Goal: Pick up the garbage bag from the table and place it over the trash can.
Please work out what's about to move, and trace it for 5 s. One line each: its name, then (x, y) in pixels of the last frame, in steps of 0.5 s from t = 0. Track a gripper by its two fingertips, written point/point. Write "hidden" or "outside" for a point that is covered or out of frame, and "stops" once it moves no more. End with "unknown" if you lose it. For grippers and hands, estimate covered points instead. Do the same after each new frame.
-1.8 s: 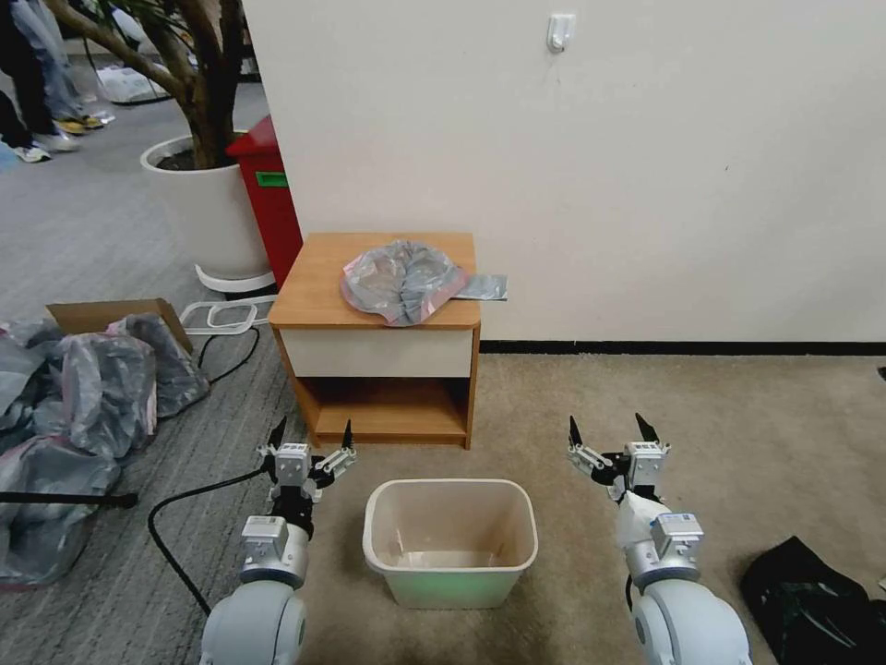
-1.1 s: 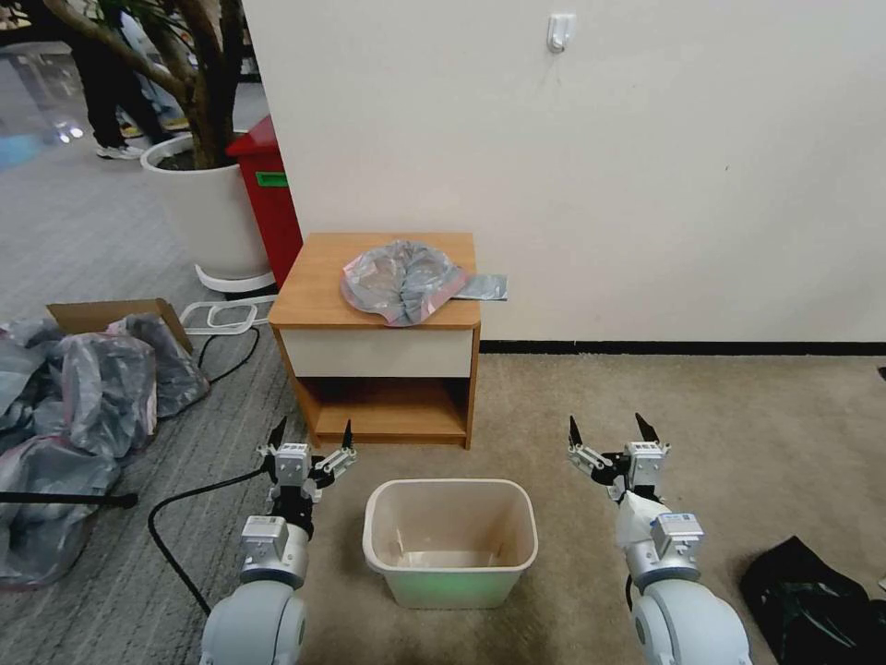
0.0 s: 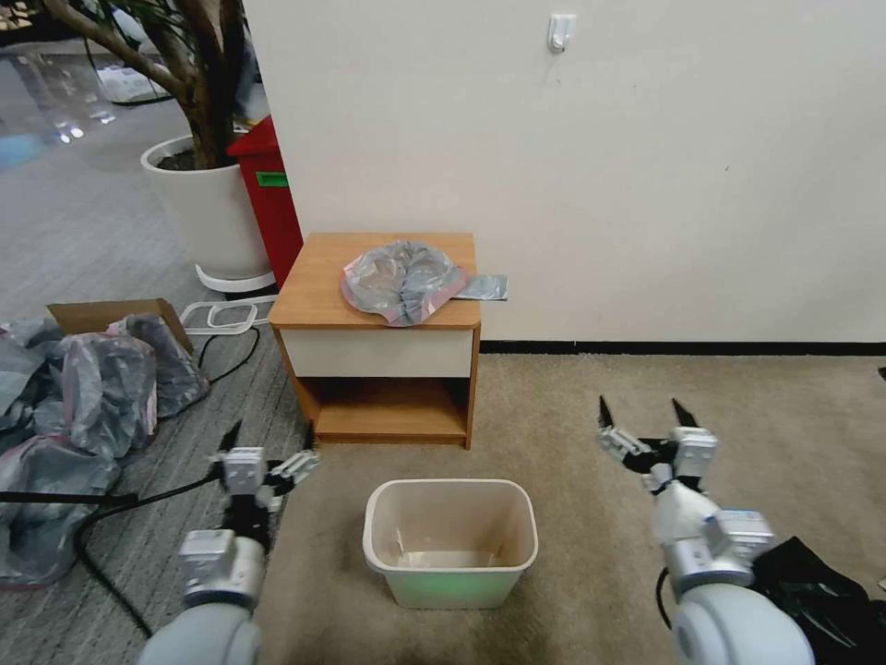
gray garbage bag: (411, 283) (411, 283) (411, 283) (411, 283) (411, 283) (411, 283) (411, 283) (412, 290) (404, 334) (368, 451) (380, 473)
robot's left gripper: (237, 421)/(308, 420) (162, 429)/(252, 426) (183, 428)/(267, 427) (184, 428)/(267, 427) (169, 438)/(256, 437) (165, 442)/(252, 441) (164, 445)/(251, 443) (165, 446)/(252, 444) (170, 444)/(256, 444) (173, 440)/(259, 440) (174, 431)/(260, 432)
robot's right gripper: (677, 400)/(605, 397) (655, 407)/(584, 405) (623, 388)/(568, 375) (571, 358)/(531, 337) (513, 327)/(492, 295) (496, 313)/(483, 278) (494, 297)/(487, 279) (495, 284)/(495, 284) (495, 318)/(495, 318) (453, 419)/(453, 419) (492, 472)/(491, 472)

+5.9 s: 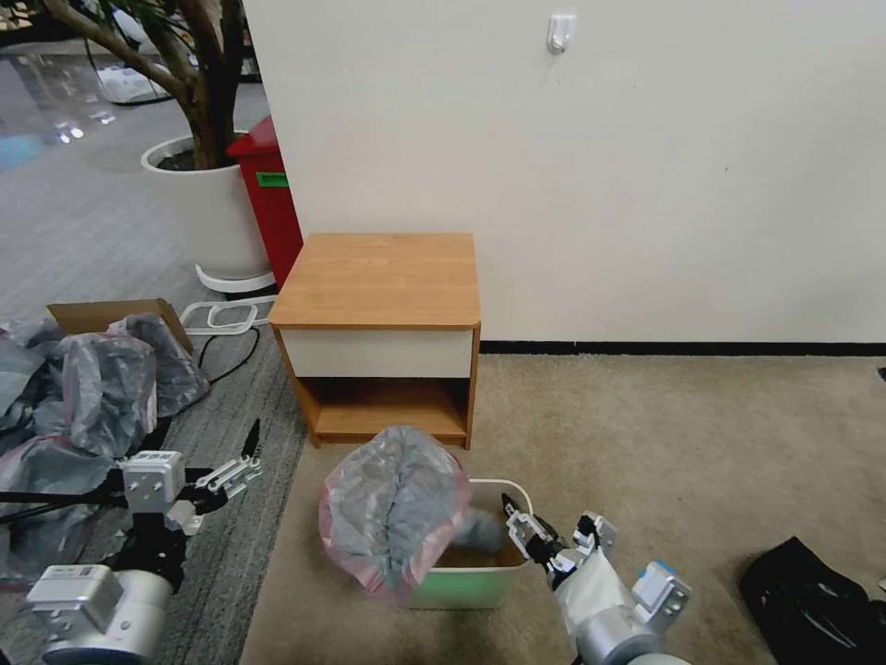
gray garbage bag: (403, 513) (410, 522) (412, 522) (413, 522) (415, 522) (419, 521) (420, 519) stops
robot's left gripper: (173, 419)/(260, 420) (236, 428)/(312, 437) (316, 469)/(377, 479) (342, 486)/(377, 490) (353, 500)/(389, 504) (358, 505)/(394, 510) (357, 509)/(394, 511) (359, 491)/(395, 492) (361, 513)/(398, 513) (376, 517)/(394, 516) (389, 511)/(392, 511)
robot's right gripper: (537, 520)/(506, 498) (574, 508)/(528, 475) (597, 497)/(551, 462) (594, 506)/(546, 472) (594, 506)/(547, 472) (595, 507)/(548, 472) (598, 508)/(551, 473) (600, 513)/(552, 479) (598, 512)/(550, 477) (599, 508)/(551, 475) (525, 496)/(467, 503)

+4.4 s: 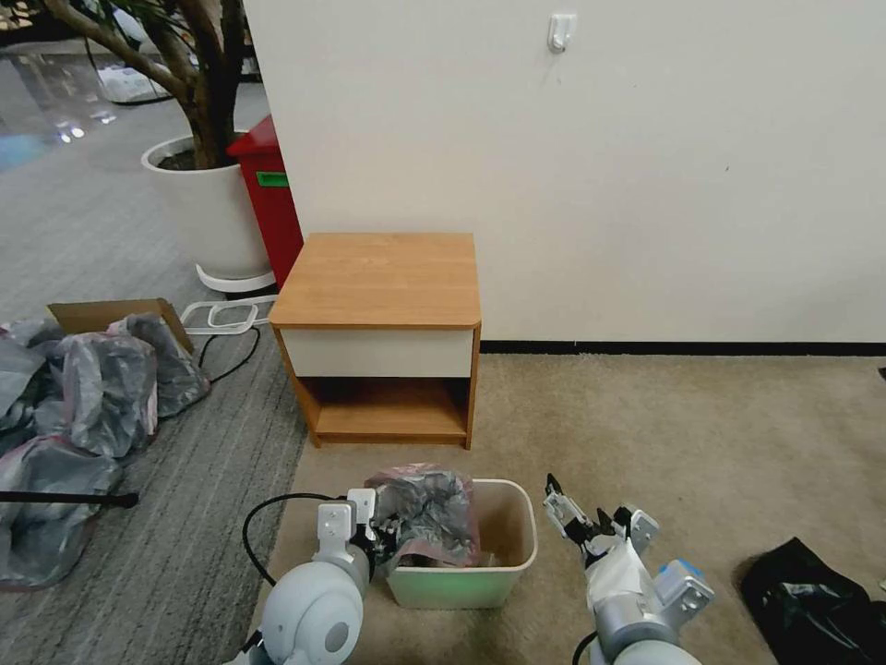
gray garbage bag: (424, 518) (428, 519) (422, 513) (423, 508) (427, 506) (427, 505) (431, 499) (437, 492) (441, 486) (439, 482) (438, 479)
pale green trash can: (450, 540) (455, 540) (454, 529) (458, 522) (464, 520) (462, 518) (462, 520) (464, 523) (464, 524) (460, 518) (456, 513)
robot's left gripper: (373, 516)/(397, 516) (388, 513)/(392, 512) (389, 503)/(391, 502) (389, 497)/(391, 497) (393, 497)/(395, 497) (390, 498)/(392, 497) (385, 503)/(388, 502) (388, 506)/(390, 506) (391, 505)/(394, 504) (397, 503)/(399, 503) (389, 500)/(391, 499)
robot's right gripper: (598, 511)/(550, 477) (537, 492)/(479, 492) (503, 509)/(445, 516) (495, 503)/(438, 507) (485, 494)/(446, 496) (478, 487)/(466, 487) (482, 471)/(482, 471) (486, 422)/(485, 422) (505, 401)/(505, 401) (532, 418)/(532, 418) (553, 422)/(535, 425)

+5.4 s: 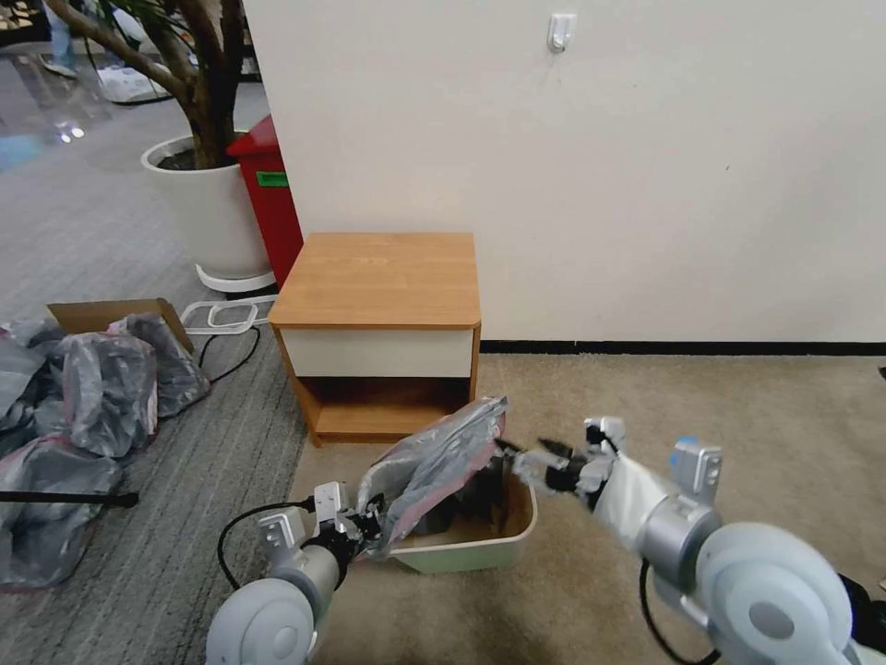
gray garbage bag: (436, 477) (433, 469) (431, 463) (432, 462) (433, 461) (432, 460) (426, 458) (419, 456) (417, 454) (420, 452) (424, 451)
pale green trash can: (453, 508) (450, 501) (447, 494) (447, 492) (446, 490) (444, 486) (435, 480) (426, 474) (423, 469) (427, 468) (431, 465)
robot's left gripper: (381, 495)/(383, 494) (377, 484)/(379, 483) (380, 480)/(382, 479) (385, 477)/(387, 476) (387, 480)/(389, 479) (374, 480)/(376, 479) (355, 475)/(357, 474) (354, 476)/(356, 475) (350, 476)/(352, 475) (356, 475)/(357, 474) (359, 473)/(361, 472)
robot's right gripper: (543, 441)/(499, 441) (503, 491)/(454, 471) (479, 483)/(441, 461) (462, 472)/(443, 459) (452, 468)/(452, 468) (460, 471)/(459, 471) (468, 475)/(468, 475) (474, 476)/(467, 473) (536, 400)/(505, 389) (504, 392)/(461, 380) (492, 389)/(462, 380)

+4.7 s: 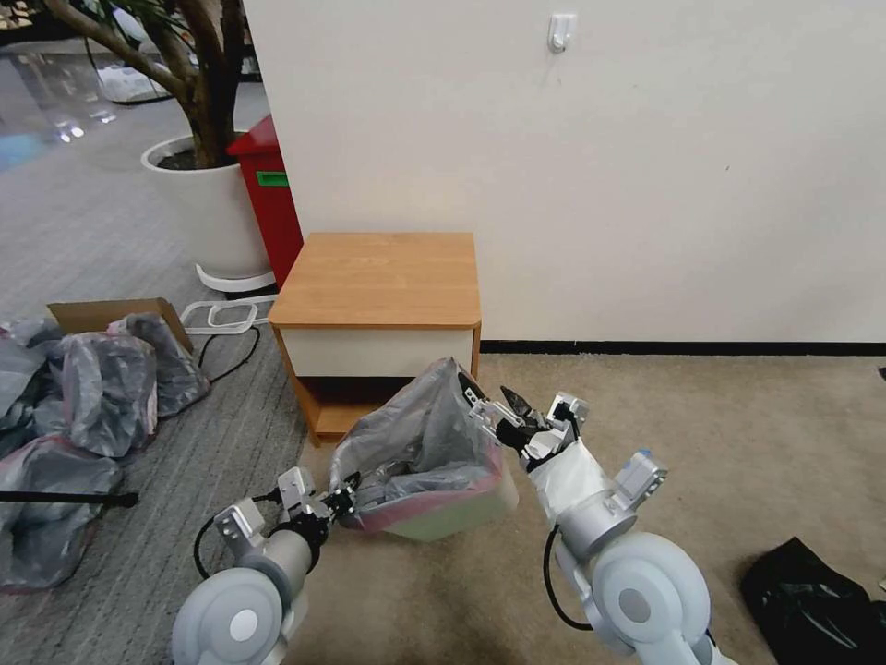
gray garbage bag: (421, 452) (425, 451) (426, 451) (430, 449) (438, 446) (446, 455) (445, 457) (437, 453) (429, 449) stops
pale green trash can: (429, 467) (432, 465) (435, 465) (438, 469) (447, 474) (450, 475) (448, 464) (442, 458) (435, 453) (432, 449) (435, 446)
robot's left gripper: (357, 474)/(359, 473) (359, 473)/(361, 471) (363, 472)/(364, 471) (365, 474)/(367, 473) (376, 478)/(378, 476) (376, 474)/(377, 473) (375, 466)/(377, 465) (367, 465)/(368, 463) (358, 461)/(360, 460) stops
robot's right gripper: (503, 390)/(461, 378) (488, 390)/(461, 381) (476, 386)/(468, 384) (485, 375)/(485, 375) (513, 370)/(513, 370) (529, 398)/(529, 397) (527, 434)/(527, 434) (524, 415)/(524, 415) (524, 434)/(524, 434) (544, 430)/(542, 430) (553, 423)/(540, 395)

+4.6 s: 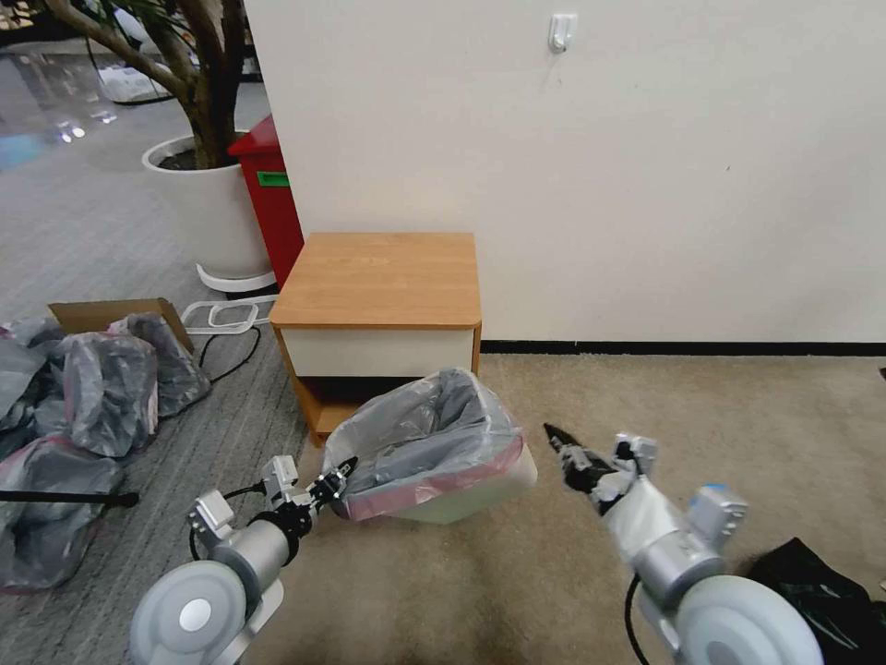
gray garbage bag: (426, 446) (429, 442) (428, 441) (427, 439) (429, 439) (433, 439) (434, 441) (423, 445) (416, 450) (428, 465) (429, 464)
pale green trash can: (432, 449) (436, 445) (436, 444) (436, 443) (437, 443) (438, 444) (434, 445) (422, 448) (415, 453) (428, 468) (429, 467)
robot's right gripper: (562, 425)/(554, 423) (549, 429)/(534, 398) (542, 440)/(517, 399) (526, 428)/(509, 401) (516, 420)/(509, 409) (517, 416)/(517, 415) (528, 423)/(528, 422) (531, 427)/(527, 424) (562, 379)/(530, 377) (420, 402)/(398, 432) (386, 450)/(386, 450)

